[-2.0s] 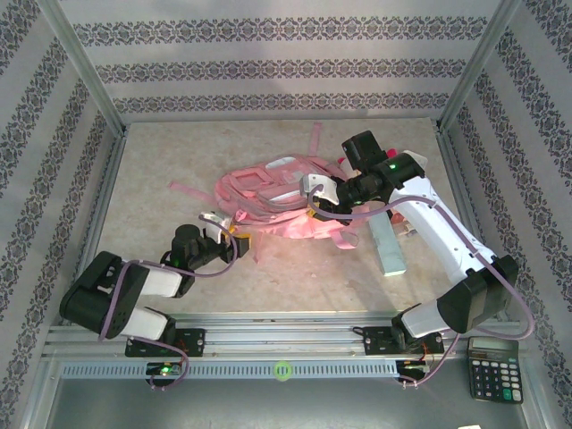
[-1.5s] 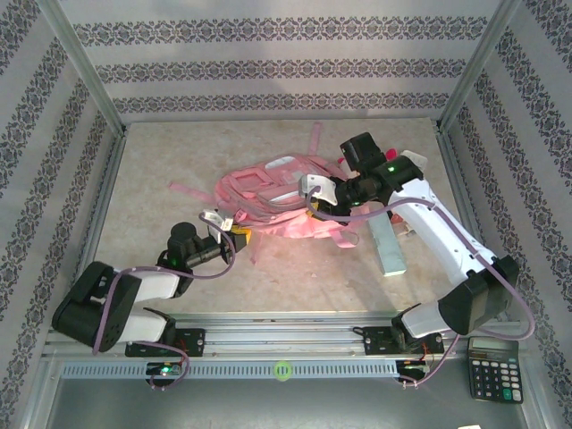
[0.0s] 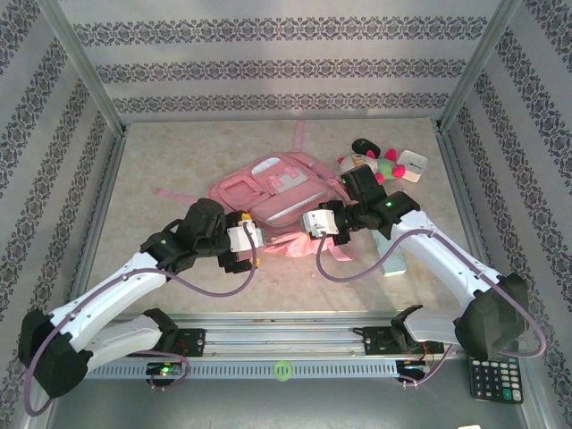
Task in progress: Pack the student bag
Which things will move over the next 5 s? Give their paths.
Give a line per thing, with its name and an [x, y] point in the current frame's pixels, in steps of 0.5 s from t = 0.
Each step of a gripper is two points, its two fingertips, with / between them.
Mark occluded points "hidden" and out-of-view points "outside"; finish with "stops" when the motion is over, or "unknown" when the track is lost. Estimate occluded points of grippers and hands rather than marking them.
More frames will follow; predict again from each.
pink backpack: [278, 204] [282, 205] [273, 206] [278, 206] [281, 207] [281, 207] [280, 207] [273, 208] [266, 208] [259, 211] [255, 217]
robot's left gripper: [252, 225]/[258, 258] [264, 235]/[264, 236] [261, 242]/[261, 242] [264, 244]/[264, 244] [267, 243]/[267, 243] [268, 241]/[268, 241] [268, 241]/[268, 241] [269, 240]/[269, 240] [261, 238]/[261, 238] [248, 233]/[259, 255] [277, 244]/[283, 264]
robot's right gripper: [307, 233]/[307, 232] [310, 234]/[310, 234] [319, 219]/[333, 204] [284, 249]/[299, 248] [275, 246]/[287, 249] [282, 240]/[293, 243] [289, 239]/[299, 241] [290, 239]/[293, 239] [305, 236]/[305, 236] [303, 253]/[304, 253] [294, 264]/[294, 264]

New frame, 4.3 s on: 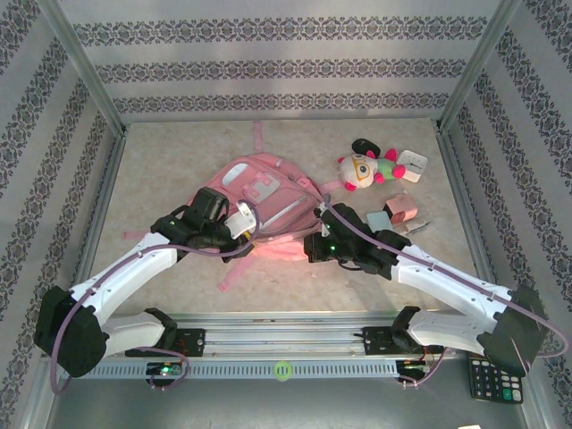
pink backpack: [261, 208] [255, 216] [256, 219] [258, 220] [258, 220] [256, 219] [254, 220] [253, 220] [251, 222] [248, 226] [246, 228]
robot's left gripper: [251, 241]/[254, 246] [271, 240]/[279, 269] [282, 265]/[282, 265] [290, 267]/[290, 267] [289, 268]/[289, 268] [280, 261]/[280, 261] [276, 246]/[285, 268] [293, 250]/[297, 258] [274, 269]/[274, 269] [266, 255]/[267, 281] [290, 271]/[291, 276]
robot's right gripper: [306, 245]/[306, 245] [296, 259]/[296, 259] [298, 266]/[298, 266] [300, 263]/[303, 263] [298, 264]/[300, 263] [318, 251]/[318, 251] [317, 255]/[317, 255] [314, 259]/[314, 259] [311, 263]/[311, 263] [300, 275]/[301, 274] [303, 274]/[303, 274]

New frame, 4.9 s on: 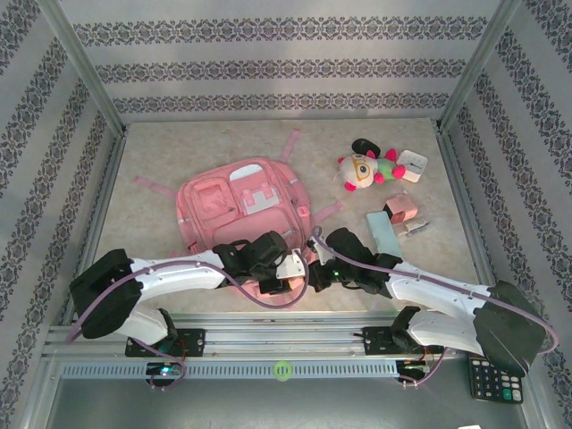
robot's left gripper: [287, 266]/[290, 284] [288, 276]/[288, 277] [289, 274]/[290, 275] [287, 271]/[288, 271] [256, 278]/[256, 290] [280, 258]/[288, 283] [278, 276]/[278, 276] [274, 270]/[276, 280] [250, 229]/[258, 262] [251, 245]/[252, 277] [257, 254]/[257, 275]
robot's right gripper: [301, 275]/[302, 275] [301, 273]/[301, 273] [298, 273]/[302, 272] [307, 264]/[307, 264] [306, 272]/[306, 272] [303, 274]/[303, 274] [314, 254]/[314, 254] [318, 237]/[322, 237] [311, 252]/[323, 254] [304, 271]/[315, 274] [306, 267]/[316, 270]

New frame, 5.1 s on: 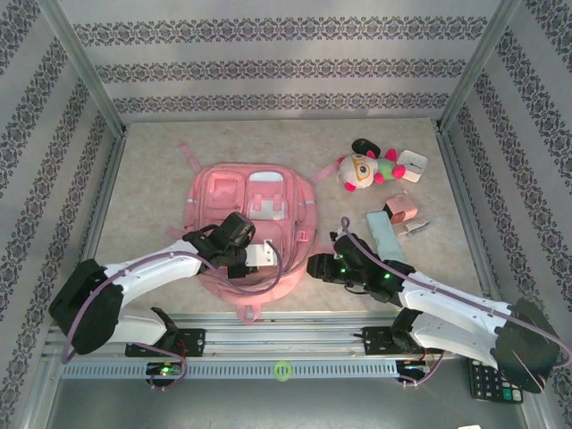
pink backpack: [251, 234] [250, 237] [249, 239] [248, 239] [246, 234] [244, 229] [246, 226] [252, 226] [259, 226] [263, 226] [265, 224]
robot's left gripper: [257, 259]/[257, 265] [248, 255]/[248, 256] [248, 255]/[248, 256] [248, 254]/[248, 255] [248, 253]/[249, 254] [246, 235]/[246, 236] [254, 224]/[254, 225] [266, 222]/[266, 222] [277, 220]/[277, 220] [279, 232]/[279, 232] [270, 217]/[273, 223]
robot's right gripper: [308, 265]/[319, 267] [314, 236]/[322, 228] [303, 232]/[303, 218] [298, 237]/[296, 226] [296, 230]/[296, 228] [297, 225]/[297, 224] [283, 241]/[283, 241] [272, 247]/[272, 247] [270, 248]/[279, 252] [290, 224]/[299, 233] [288, 224]/[288, 224]

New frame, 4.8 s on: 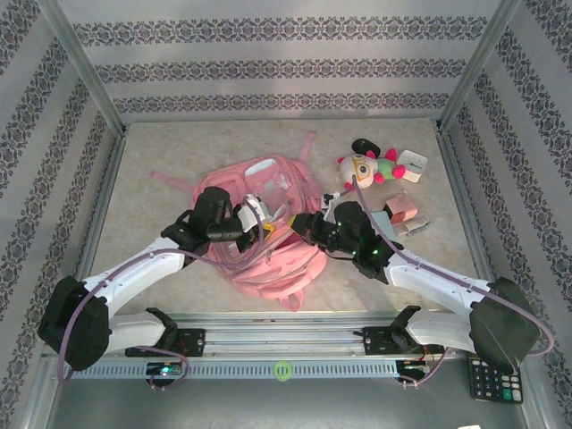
pink backpack: [265, 225] [266, 222] [267, 220] [267, 220] [267, 220] [271, 221] [280, 224] [283, 227] [284, 227] [294, 224] [292, 227]
white, pink and green plush toy: [370, 170] [370, 170] [370, 170] [370, 170] [370, 170] [370, 170] [370, 170] [370, 170] [370, 170] [381, 171] [388, 173]
white square clock: [412, 165] [412, 165] [412, 165] [412, 165] [412, 165] [412, 165] [412, 165] [412, 165] [412, 165] [421, 163] [426, 162]
robot's left gripper: [272, 226]/[272, 226] [248, 205]/[258, 216] [228, 253]/[241, 255] [253, 258]/[264, 260] [260, 254]/[261, 254] [239, 246]/[239, 246] [249, 254]/[249, 254] [260, 262]/[260, 262] [260, 258]/[260, 258] [241, 231]/[241, 231] [236, 222]/[237, 223]
robot's right gripper: [289, 223]/[289, 223] [284, 224]/[284, 224] [277, 222]/[277, 222] [277, 222]/[278, 222] [277, 222]/[278, 222] [291, 216]/[291, 216] [312, 223]/[319, 228] [300, 253]/[309, 236] [281, 250]/[281, 248] [289, 241]/[289, 240] [288, 237]/[288, 237]

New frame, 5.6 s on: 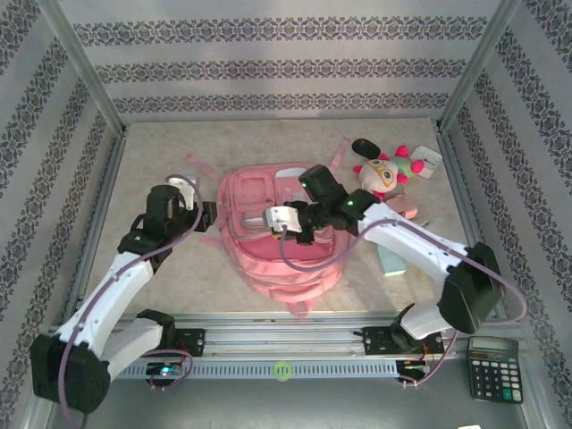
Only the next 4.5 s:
pink backpack: [282, 231] [277, 222] stops
pink pencil sharpener: [400, 208] [400, 208] hidden [400, 208] [400, 208] [400, 208] [399, 208] [396, 205] [390, 196] [390, 198]
robot's left gripper: [197, 203]/[212, 205] [211, 211]/[227, 225] [249, 214]/[257, 240] [270, 217]/[274, 245] [278, 220]/[281, 250] [278, 230]/[279, 242] [278, 222]/[278, 222] stops
robot's right gripper: [274, 234]/[274, 233] [255, 229]/[255, 213] [328, 216]/[344, 216] [375, 229]/[400, 238] [380, 225]/[405, 235] [381, 220]/[404, 232] [393, 202]/[415, 222] [384, 188]/[404, 206] [377, 194]/[402, 206] [376, 197]/[398, 209]

